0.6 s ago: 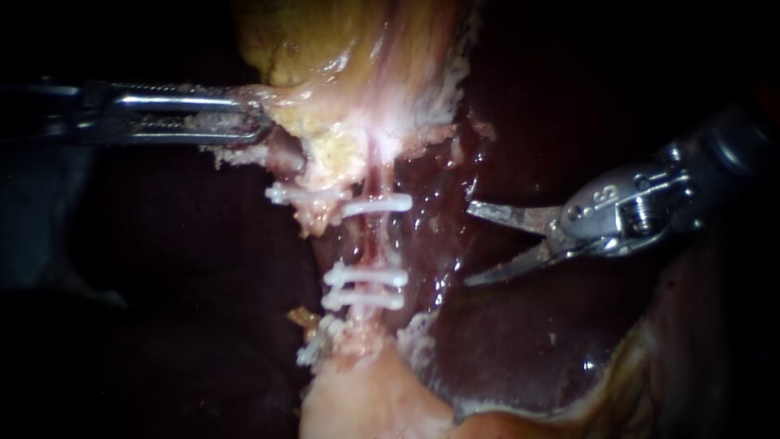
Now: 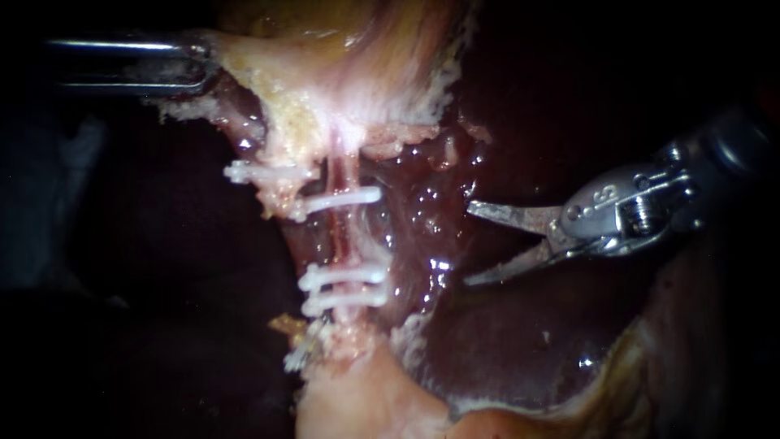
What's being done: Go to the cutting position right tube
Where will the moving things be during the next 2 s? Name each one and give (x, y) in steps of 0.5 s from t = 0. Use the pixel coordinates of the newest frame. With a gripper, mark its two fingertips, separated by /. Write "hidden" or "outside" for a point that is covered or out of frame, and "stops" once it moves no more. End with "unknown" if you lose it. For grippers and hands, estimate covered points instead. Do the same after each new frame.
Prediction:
pink tube with white clips: (345, 235) (345, 235) (345, 235) (332, 238) (325, 244)
right gripper: (468, 207)/(464, 282) (412, 210)/(397, 277) (356, 212)/(330, 272) (285, 219)/(277, 280) (251, 231)/(250, 293)

